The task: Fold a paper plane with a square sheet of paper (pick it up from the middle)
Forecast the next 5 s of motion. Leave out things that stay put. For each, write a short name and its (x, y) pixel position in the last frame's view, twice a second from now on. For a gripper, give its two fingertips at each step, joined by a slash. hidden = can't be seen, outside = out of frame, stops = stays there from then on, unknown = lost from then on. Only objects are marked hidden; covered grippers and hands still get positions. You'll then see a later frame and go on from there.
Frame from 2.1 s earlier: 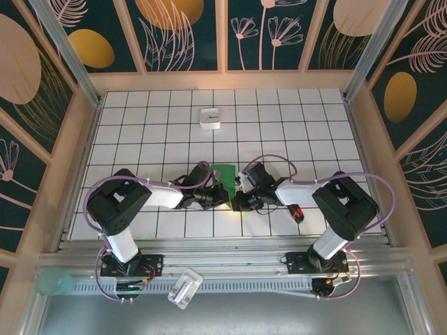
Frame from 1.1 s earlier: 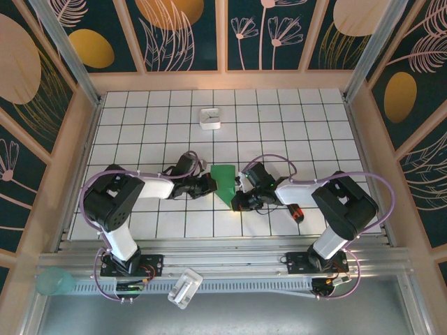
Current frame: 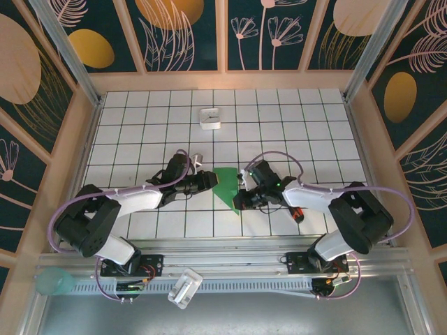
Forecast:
robot's left gripper: (213, 182)/(218, 180) (205, 181)/(214, 178) (206, 187)/(215, 183) (206, 189)/(216, 186) (208, 191)/(217, 187) (211, 192)/(219, 189) (214, 189)/(221, 185) (212, 190)/(219, 185) (213, 190)/(216, 188) (214, 189)/(215, 188) (213, 184)/(213, 184)
robot's right gripper: (234, 206)/(234, 206) (232, 188)/(236, 187) (236, 188)/(240, 188) (234, 188)/(234, 188) (235, 191)/(235, 191) (235, 191)/(235, 191) (235, 191)/(235, 191) (235, 191)/(235, 191) (235, 191)/(235, 191) (235, 191)/(235, 191) (235, 181)/(240, 180)

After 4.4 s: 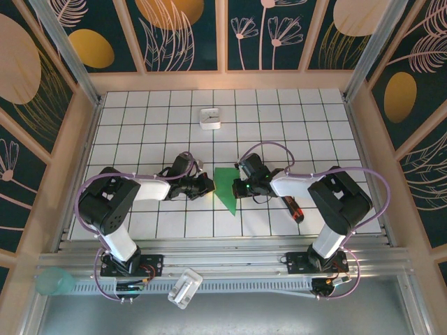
robot's left gripper: (214, 189)/(215, 188) (213, 185)/(214, 185) (210, 179)/(211, 179) (210, 181)/(210, 181) (211, 183)/(211, 183) (211, 185)/(211, 184) (211, 185)/(212, 185) (212, 185)/(212, 185) (210, 183)/(213, 181) (207, 179)/(212, 175) (210, 184)/(215, 181)
robot's right gripper: (235, 191)/(235, 191) (235, 184)/(239, 183) (220, 189)/(229, 185) (215, 196)/(227, 192) (219, 193)/(230, 189) (222, 192)/(231, 188) (224, 192)/(230, 189) (226, 192)/(228, 190) (229, 191)/(229, 191) (232, 194)/(232, 194) (233, 197)/(233, 197)

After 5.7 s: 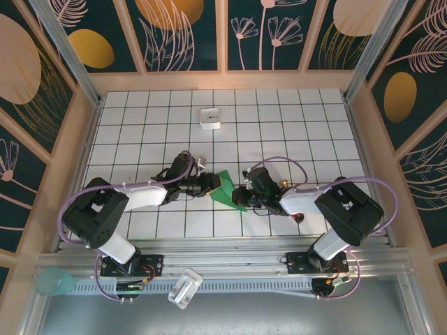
robot's left gripper: (217, 187)/(222, 184) (224, 184)/(227, 182) (227, 186)/(229, 184) (226, 187)/(228, 186) (224, 186)/(226, 185) (223, 186)/(225, 185) (223, 184)/(227, 182) (229, 181)/(233, 179) (227, 183)/(231, 181) stops

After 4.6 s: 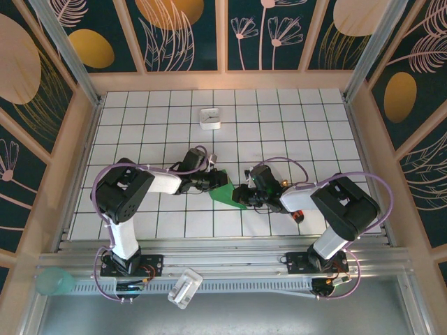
robot's right gripper: (233, 197)/(234, 197) (231, 194)/(234, 195) (235, 195)/(237, 196) (237, 201)/(239, 201) (239, 201)/(239, 201) (239, 201)/(240, 201) (239, 204)/(241, 204) stops

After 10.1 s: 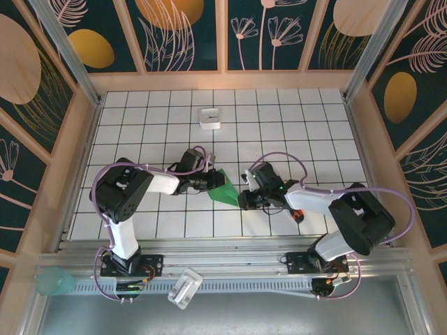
robot's right gripper: (239, 203)/(240, 203) (242, 204)/(242, 204) (242, 204)/(242, 204) (245, 206)/(245, 206) (245, 202)/(245, 202) (233, 198)/(233, 198) (234, 201)/(234, 201) (241, 204)/(241, 204) (238, 199)/(238, 199) (230, 197)/(230, 197) (236, 202)/(236, 202)

